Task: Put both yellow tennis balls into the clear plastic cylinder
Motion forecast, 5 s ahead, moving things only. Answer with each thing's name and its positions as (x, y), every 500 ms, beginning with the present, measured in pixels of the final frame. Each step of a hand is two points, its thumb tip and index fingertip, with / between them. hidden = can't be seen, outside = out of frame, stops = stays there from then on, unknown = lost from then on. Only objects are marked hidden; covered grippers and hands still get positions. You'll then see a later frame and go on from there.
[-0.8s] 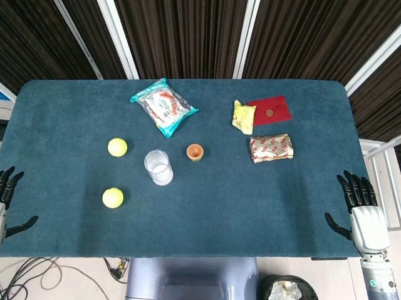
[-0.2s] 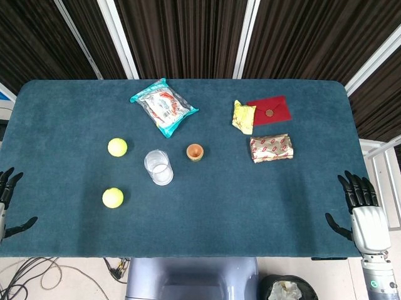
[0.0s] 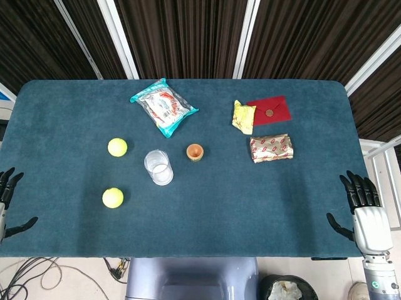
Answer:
yellow tennis ball: (113, 197) (113, 197) (113, 197) (113, 197) (112, 199) (110, 193) (107, 165) (128, 146) (147, 153) (158, 165) (161, 170)
left robot hand: (38, 217)/(24, 173) (57, 214)/(55, 167) (83, 214)/(92, 173) (106, 214)/(123, 178) (111, 213)/(126, 185) (110, 205)/(121, 182) (110, 178)/(117, 154) (130, 159)/(139, 135) (148, 166)/(159, 141) (155, 173)/(169, 146) (146, 168)/(160, 137)

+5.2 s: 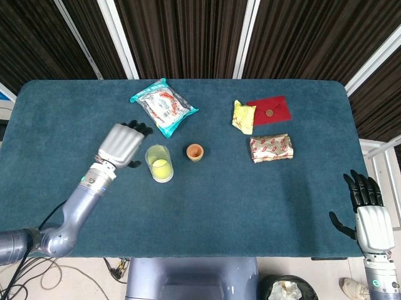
yellow tennis ball: hidden (117, 147) (117, 147) (117, 147) (117, 147) (113, 152) (110, 144) (134, 142) (154, 149) (160, 158) (160, 162)
left robot hand: (141, 163)/(153, 131) (112, 158)/(118, 127) (109, 161)/(115, 131) (117, 163)/(125, 134) (122, 164)/(130, 137) (120, 162)/(127, 139) (118, 153)/(123, 133) (142, 154)/(150, 130) (161, 161)/(172, 137) (165, 167)/(178, 144) (159, 167)/(175, 139)

